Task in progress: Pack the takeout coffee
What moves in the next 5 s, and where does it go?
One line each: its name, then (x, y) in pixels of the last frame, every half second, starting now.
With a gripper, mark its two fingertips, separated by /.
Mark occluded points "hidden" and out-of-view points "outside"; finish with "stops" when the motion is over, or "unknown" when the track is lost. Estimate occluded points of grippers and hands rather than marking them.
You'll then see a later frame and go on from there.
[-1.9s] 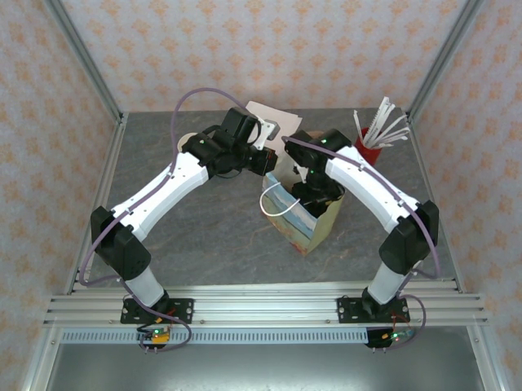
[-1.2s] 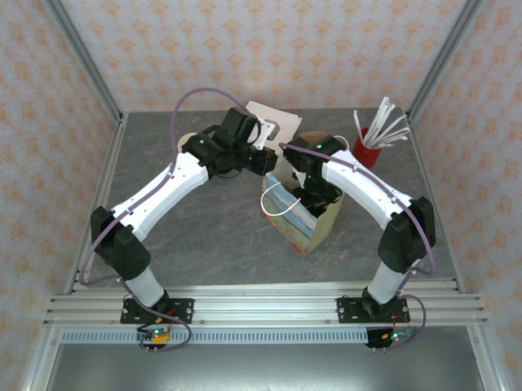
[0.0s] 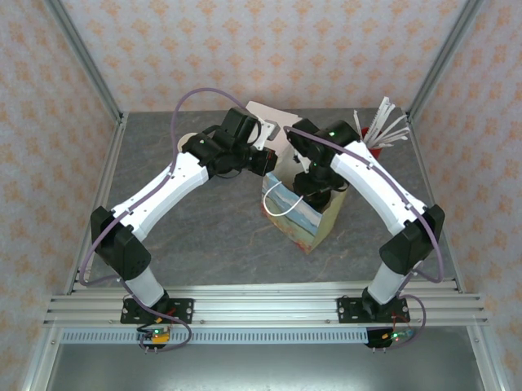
printed paper gift bag: (303, 199) (296, 197) stops
coffee cup with black lid: (315, 204) (309, 203) (305, 203) (305, 205) (306, 207) (306, 208) (305, 209) hidden hidden hidden hidden
robot's right gripper: (307, 198)/(326, 190) (305, 194)/(324, 184) (295, 200)/(313, 189) (295, 203)/(312, 191) (298, 207)/(314, 195) (299, 210)/(314, 198) (299, 213)/(314, 201) (301, 215)/(316, 203) (301, 215)/(316, 203) (299, 215)/(317, 201) (298, 216)/(319, 200)

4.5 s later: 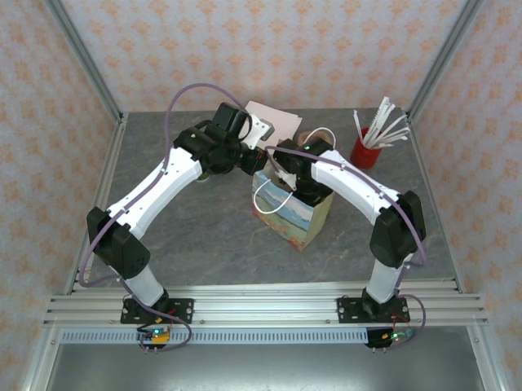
robot's left gripper: (265, 161)/(266, 161) (265, 161)/(266, 161) (265, 161)/(266, 161) (266, 161)/(266, 162) (266, 162)/(266, 162) (265, 161)/(267, 162) (262, 154)/(277, 160) (208, 128)/(232, 129) (196, 134)/(219, 132) (199, 136)/(222, 134) (202, 137)/(224, 136)
robot's right gripper: (299, 215)/(317, 201) (298, 216)/(319, 200) (296, 213)/(317, 197) (294, 206)/(316, 189) (295, 195)/(320, 178) (302, 175)/(330, 161) (319, 162)/(351, 154) (363, 137)/(396, 145) (384, 135)/(402, 143) (401, 117)/(413, 124) (399, 113)/(411, 120)

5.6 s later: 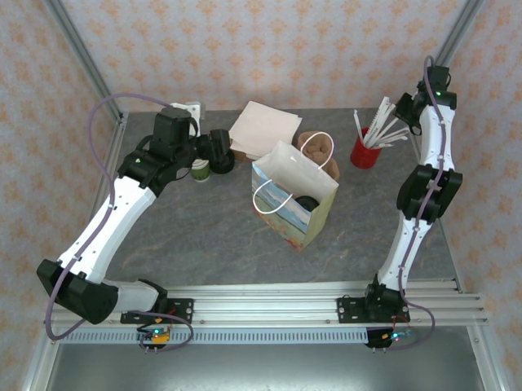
white paper-wrapped straw: (380, 135) (385, 128) (395, 112) (338, 119) (300, 165) (291, 167) stops
robot's left gripper: (202, 137)/(225, 136) (203, 137)/(226, 136) (204, 137)/(227, 137) (203, 139)/(225, 138) (203, 138)/(225, 138) (218, 137)/(238, 136) (233, 115)/(250, 118) (230, 128)/(245, 131) (235, 133)/(246, 136) (241, 137)/(245, 138) (243, 137)/(246, 137)
robot's right gripper: (397, 113)/(403, 117) (400, 111)/(402, 112) (431, 79)/(432, 80) (375, 88)/(376, 88) (314, 132)/(316, 132) (300, 134)/(322, 131) (317, 126)/(342, 123) (319, 129)/(344, 126) (319, 132)/(345, 129) stops

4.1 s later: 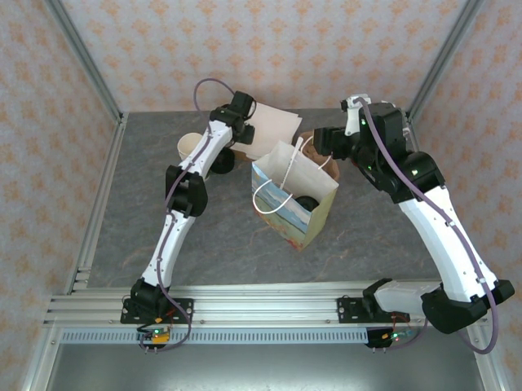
white paper napkin: (263, 129) (264, 129) (265, 129) (265, 129) (261, 124) (251, 86) (263, 104) (276, 123) (287, 140) (296, 146) (291, 155)
robot's left gripper: (236, 136)/(247, 138) (241, 137)/(245, 138) (243, 136)/(246, 137) (245, 133)/(247, 133) (245, 112)/(246, 112) (243, 79)/(243, 79) (237, 74)/(238, 75) (264, 120)/(265, 121) (285, 131)/(285, 131) (291, 133)/(292, 133) (277, 145)/(278, 146)
robot's right gripper: (319, 132)/(345, 129) (319, 133)/(345, 130) (319, 134)/(345, 130) (319, 134)/(345, 131) (320, 133)/(345, 131) (324, 133)/(349, 131) (334, 131)/(361, 130) (355, 128)/(385, 130) (358, 132)/(387, 133) (359, 135)/(388, 137) (321, 149)/(339, 147)

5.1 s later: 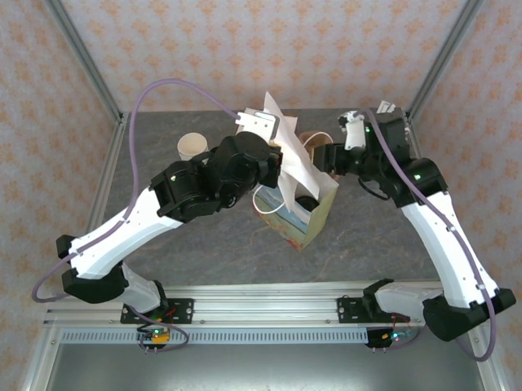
white paper napkin: (290, 156) (293, 161) (296, 165) (298, 168) (300, 170) (302, 172) (300, 173) stops
robot's left gripper: (274, 146)/(275, 147) (282, 147)/(282, 147) (293, 148)/(294, 149) (289, 160)/(296, 163) (282, 158)/(300, 166) (274, 154)/(292, 159) (249, 148)/(267, 152) (235, 149)/(253, 151) (201, 156)/(227, 157) (131, 187)/(162, 175) (150, 185)/(180, 181)
robot's right gripper: (315, 153)/(331, 152) (298, 161)/(309, 161) (342, 139)/(357, 141) (346, 141)/(362, 143) (346, 145)/(366, 148) (332, 154)/(350, 155) (305, 165)/(318, 162) (297, 175)/(300, 174) (310, 159)/(332, 154) (386, 175)/(417, 190) (363, 181)/(390, 191)

